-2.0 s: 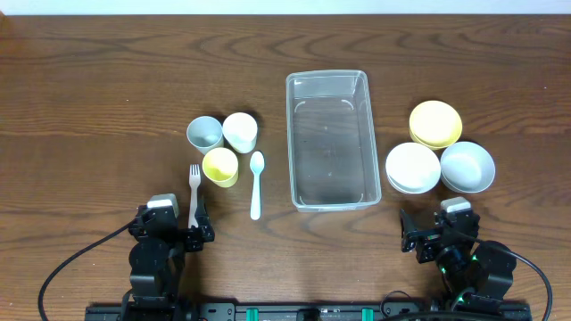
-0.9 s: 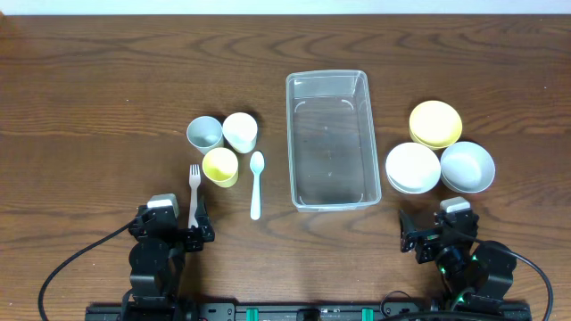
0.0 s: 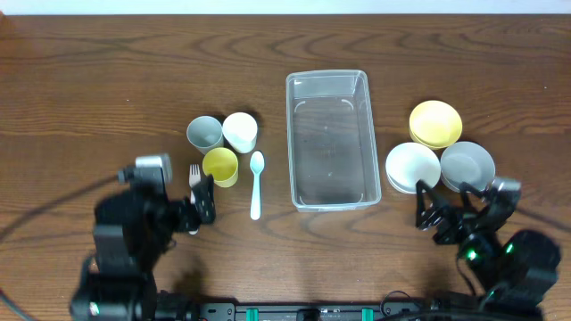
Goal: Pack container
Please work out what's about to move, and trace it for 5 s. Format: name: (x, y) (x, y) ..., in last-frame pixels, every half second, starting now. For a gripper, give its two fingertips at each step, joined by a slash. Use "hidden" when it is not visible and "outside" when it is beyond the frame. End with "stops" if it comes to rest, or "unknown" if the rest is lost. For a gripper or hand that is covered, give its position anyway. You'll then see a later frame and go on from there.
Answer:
grey bowl: (467, 167) (467, 167) (467, 167) (467, 167) (469, 168) (480, 162) (453, 137) (379, 108) (348, 107) (331, 114) (331, 114)
robot's left gripper: (164, 172)/(212, 172) (149, 145)/(200, 140) (136, 151)/(187, 143) stops
robot's right gripper: (423, 182)/(462, 185) (454, 109)/(503, 120) (488, 136)/(528, 158) (478, 169)/(504, 185) (488, 179)/(499, 186) (490, 186)/(490, 186) (514, 145)/(514, 145) (375, 103)/(375, 103) (345, 98)/(349, 99) (384, 74)/(409, 81) (488, 119)/(510, 136)

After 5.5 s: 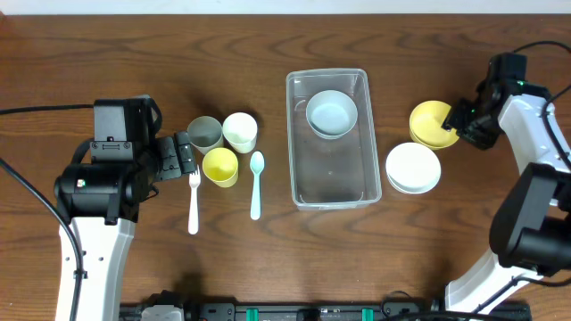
yellow bowl: (435, 124) (423, 101) (406, 71) (360, 86) (331, 109) (329, 111) (329, 111) (329, 111) (328, 110) (324, 110) (322, 110)
white bowl: (413, 168) (410, 178) (406, 192) (406, 193) (406, 193) (406, 193) (402, 193) (398, 143) (365, 85) (323, 102) (322, 107)
robot's right gripper: (444, 126)/(464, 138) (456, 137)/(456, 137) (438, 78)/(438, 78) (350, 98)/(350, 98) (343, 94)/(362, 98) (435, 118)/(462, 130) (417, 187)/(435, 195) (440, 150)/(440, 150) (369, 85)/(369, 85) (343, 107)/(348, 109) (368, 81)/(391, 90)

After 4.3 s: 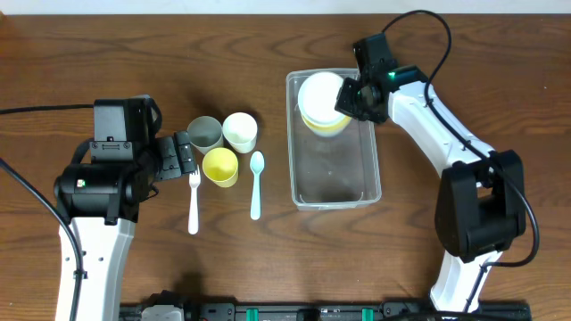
yellow cup: (220, 167) (220, 167) (220, 167) (220, 167) (220, 167) (220, 167) (221, 169) (233, 172) (285, 142) (307, 138) (305, 144)
robot's left gripper: (134, 151)/(186, 143) (135, 151)/(186, 143) (134, 150)/(186, 143) (134, 134)/(185, 126) (151, 149)/(196, 141) (180, 164)/(211, 158) (203, 171)/(212, 169) (202, 174)/(203, 174) (267, 125)/(268, 125) (292, 137)/(293, 137) (292, 131)/(298, 133)
robot's right gripper: (347, 107)/(347, 107) (340, 99)/(354, 103) (495, 92)/(520, 114) (473, 135)/(508, 167) stops

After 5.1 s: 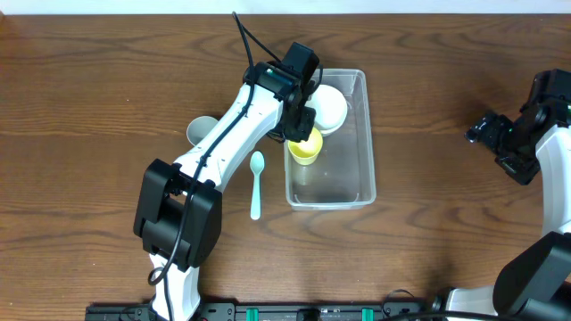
grey cup: (205, 135) (205, 135) (205, 136) (205, 138) (202, 123) (236, 106) (299, 128) (306, 142) stops
robot's left gripper: (291, 131)/(300, 134) (279, 110)/(301, 117) (181, 116)/(209, 113) (184, 140)/(193, 138) (178, 141)/(179, 141) (233, 95)/(234, 96) (286, 126)/(287, 126) (277, 123)/(305, 129) (194, 99)/(220, 97) (208, 126)/(227, 124) (222, 134)/(225, 134)

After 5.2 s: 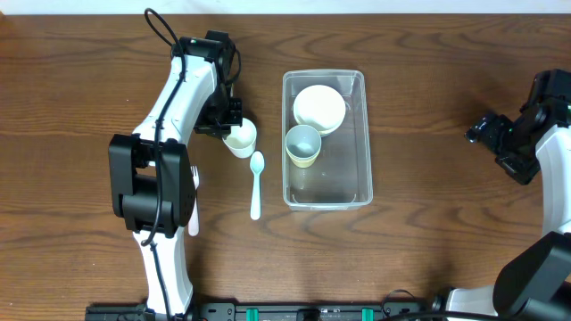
white cup: (239, 137) (247, 90) (291, 120) (302, 137) (305, 144) (305, 144) (305, 144) (305, 144) (305, 144) (305, 144) hidden
white plastic fork: (193, 201) (193, 201) hidden hidden hidden (193, 201) (193, 201) (199, 178) (208, 150) (216, 121) (270, 146)
robot's left gripper: (223, 136)/(224, 136) (233, 88)/(234, 88) (280, 123)/(281, 123) (289, 138)/(290, 138) (278, 136)/(300, 142) (199, 126)/(232, 127) (173, 168)/(199, 164) (181, 200)/(203, 197) (192, 206)/(194, 205) (230, 126)/(233, 126) (328, 146)/(330, 147)

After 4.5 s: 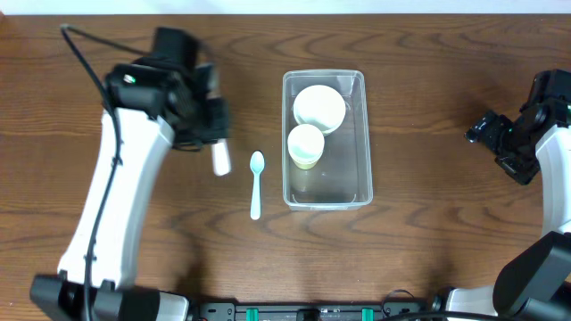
white plastic fork: (216, 121) (270, 146) (324, 172) (331, 174) stops
robot's left gripper: (230, 126)/(233, 126) (328, 146)/(330, 147) (341, 161)/(351, 164) (246, 119)/(277, 118) (225, 171)/(250, 169) (235, 188)/(257, 190) (243, 183)/(259, 184) (253, 185)/(259, 186) (248, 154)/(252, 154) (240, 164)/(255, 164) (244, 182)/(260, 182)

